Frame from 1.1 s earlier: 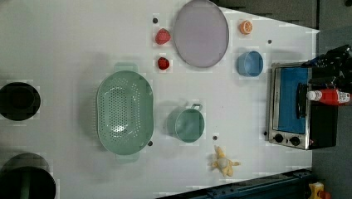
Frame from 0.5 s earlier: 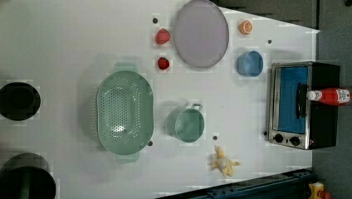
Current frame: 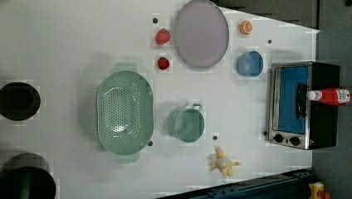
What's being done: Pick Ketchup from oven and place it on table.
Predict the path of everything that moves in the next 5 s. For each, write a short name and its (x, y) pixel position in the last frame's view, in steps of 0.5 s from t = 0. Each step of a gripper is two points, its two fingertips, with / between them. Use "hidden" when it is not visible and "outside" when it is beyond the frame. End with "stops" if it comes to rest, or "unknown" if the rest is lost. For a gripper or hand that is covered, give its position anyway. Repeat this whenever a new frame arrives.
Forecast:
red ketchup bottle: (332, 97) (332, 97) (332, 97) (332, 97) (332, 97) (332, 98) (336, 102) hidden hidden (324, 81) (271, 90)
black robot gripper: outside (342, 97)/(350, 112) outside outside outside (337, 89)/(338, 108) (340, 92)/(340, 112) outside outside (320, 68)/(337, 88) (263, 79)/(282, 95)

